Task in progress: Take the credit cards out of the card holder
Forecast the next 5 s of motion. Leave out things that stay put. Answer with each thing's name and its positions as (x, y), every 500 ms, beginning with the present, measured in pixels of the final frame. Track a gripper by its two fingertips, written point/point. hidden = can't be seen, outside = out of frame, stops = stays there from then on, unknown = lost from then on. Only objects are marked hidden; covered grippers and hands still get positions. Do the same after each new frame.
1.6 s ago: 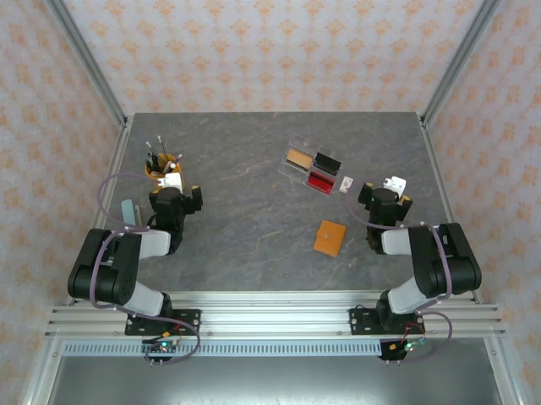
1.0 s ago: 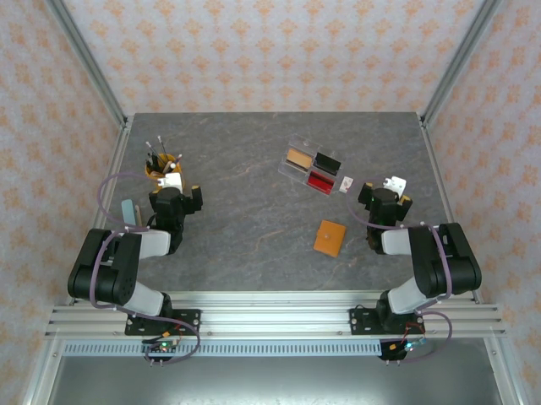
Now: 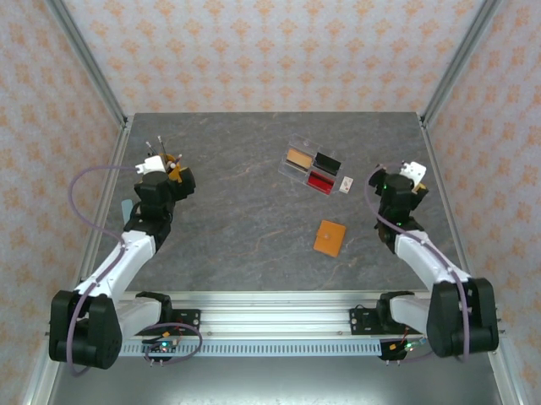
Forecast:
orange card holder: (330, 238) (330, 238) (327, 238) (311, 235) (282, 229) (282, 229) (283, 228) (285, 224) (286, 224) (283, 228) (279, 232)
robot's left gripper: (152, 180)/(182, 171) (181, 201)/(208, 188) (202, 209)/(229, 198) (221, 219)/(248, 212) (232, 224)/(253, 218) (245, 232)/(261, 227) (246, 233)/(263, 228) (255, 240)/(270, 234) (259, 239)/(271, 233) stops
robot's right gripper: (386, 168)/(415, 183) (362, 185)/(389, 199) (333, 222)/(355, 230) (309, 228)/(326, 232) (285, 219)/(302, 223) (284, 208)/(302, 212) (300, 218)/(318, 220) (299, 236)/(318, 237) (295, 215)/(308, 217) (288, 225)/(298, 227) (288, 230)/(298, 233)

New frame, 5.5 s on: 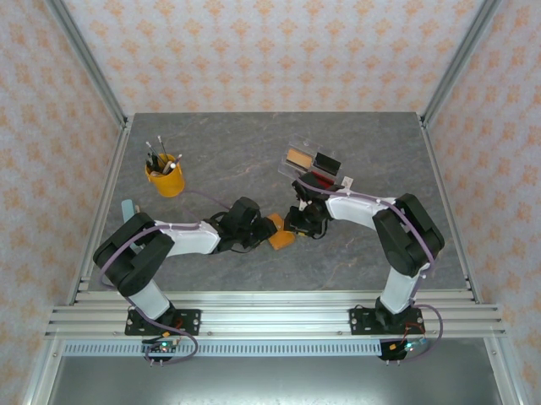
robot's right gripper: (288, 230)/(297, 233) (294, 217)/(306, 219) (281, 224)/(294, 226) (281, 222)/(294, 226) (279, 220)/(292, 225) (293, 226)/(302, 228) (283, 221)/(295, 226) (278, 224)/(289, 229) (283, 224)/(284, 225) (299, 225)/(299, 225) (292, 226)/(299, 228)

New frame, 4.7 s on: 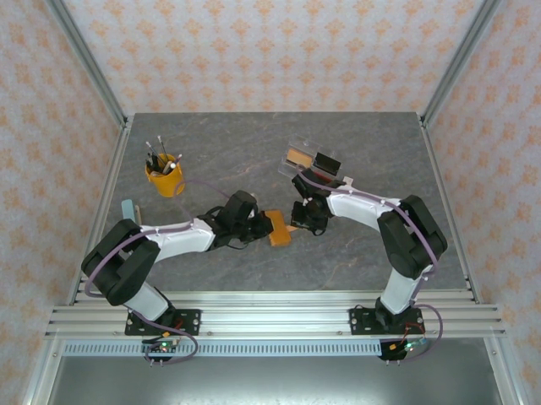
orange card holder: (277, 228) (275, 230) (274, 230) (265, 230) (263, 229) (269, 225) (274, 221) (281, 219) stops
robot's left gripper: (270, 228)/(272, 227) (261, 233)/(273, 228) (238, 224)/(262, 213) (214, 220)/(239, 207) (210, 226)/(235, 213) (214, 224)/(239, 211) (234, 227)/(250, 218) (256, 225)/(264, 221) (256, 217)/(266, 214) (254, 215)/(262, 212) (260, 221)/(267, 219)
robot's right gripper: (296, 225)/(303, 227) (291, 226)/(299, 228) (292, 222)/(292, 222) (276, 213)/(276, 213) (270, 216)/(270, 216) (275, 207)/(275, 207) (298, 205)/(298, 205) (312, 218)/(312, 218) stops

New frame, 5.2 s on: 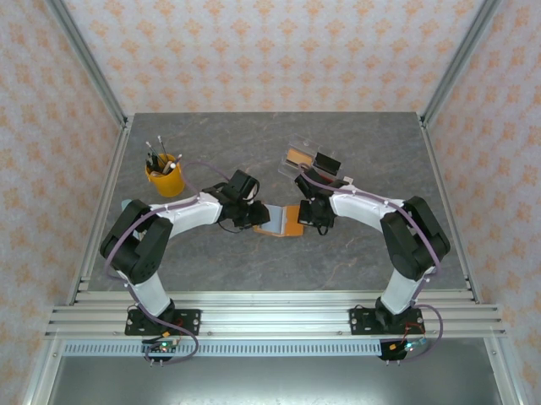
robot's left gripper: (261, 222)/(267, 220) (266, 224)/(275, 221) (273, 226)/(282, 223) (280, 220)/(287, 217) (277, 223)/(278, 223) (281, 231)/(282, 231) (290, 225)/(296, 222) (279, 218)/(289, 213) (252, 217)/(264, 212) (256, 224)/(262, 221) (258, 226)/(264, 223)
robot's right gripper: (311, 221)/(311, 221) (310, 223)/(310, 223) (308, 222)/(308, 222) (305, 222)/(305, 222) (301, 214)/(308, 216) (296, 213)/(303, 214) (304, 207)/(311, 209) (302, 208)/(309, 211) (280, 211)/(286, 212) (280, 223)/(286, 224) (282, 225)/(287, 226)

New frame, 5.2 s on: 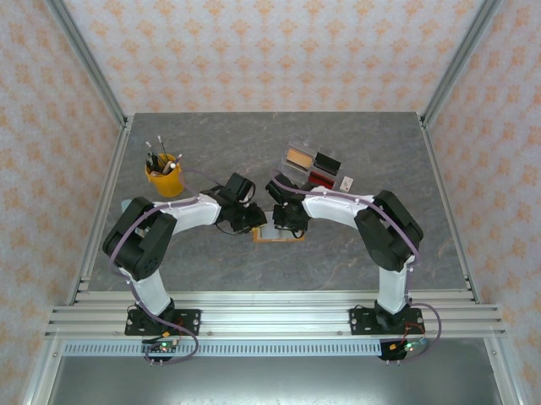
orange card holder: (279, 227) (279, 226) (282, 226) (284, 226) (285, 226) (268, 229) stops
robot's left gripper: (260, 226)/(265, 224) (264, 223)/(266, 222) (271, 219)/(274, 218) (272, 222)/(277, 219) (274, 223)/(274, 223) (258, 221)/(258, 221) (266, 230)/(276, 228) (277, 227)/(293, 222) (266, 225)/(291, 217) (231, 219)/(255, 206) (226, 223)/(241, 213)
robot's right gripper: (282, 226)/(288, 227) (283, 226)/(288, 227) (284, 225)/(288, 226) (288, 224)/(292, 225) (290, 224)/(294, 225) (288, 211)/(295, 213) (293, 211)/(299, 213) (300, 209)/(306, 211) (298, 209)/(305, 211) (271, 212)/(279, 213) (264, 226)/(277, 226)

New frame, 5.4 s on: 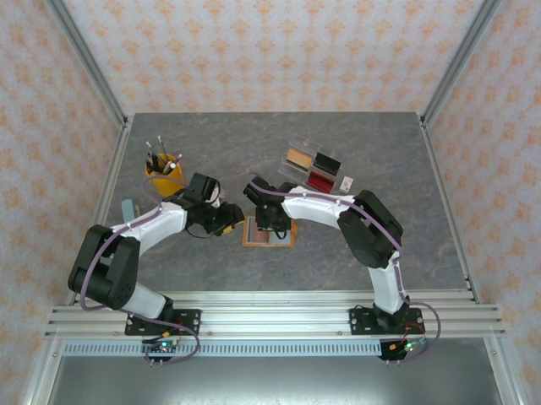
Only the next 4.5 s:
robot's left gripper: (234, 227)/(243, 221) (247, 236)/(255, 231) (249, 237)/(255, 233) (249, 236)/(254, 233) (250, 232)/(255, 229) (252, 235)/(257, 232) (253, 235)/(258, 232) (250, 234)/(250, 234) (250, 233)/(257, 229) (266, 233)/(276, 229)
robot's right gripper: (266, 226)/(275, 227) (266, 227)/(274, 227) (267, 226)/(274, 226) (267, 226)/(274, 226) (267, 226)/(275, 226) (267, 226)/(275, 226) (267, 225)/(274, 227) (267, 225)/(276, 227) (267, 218)/(279, 221) (282, 210)/(293, 213)

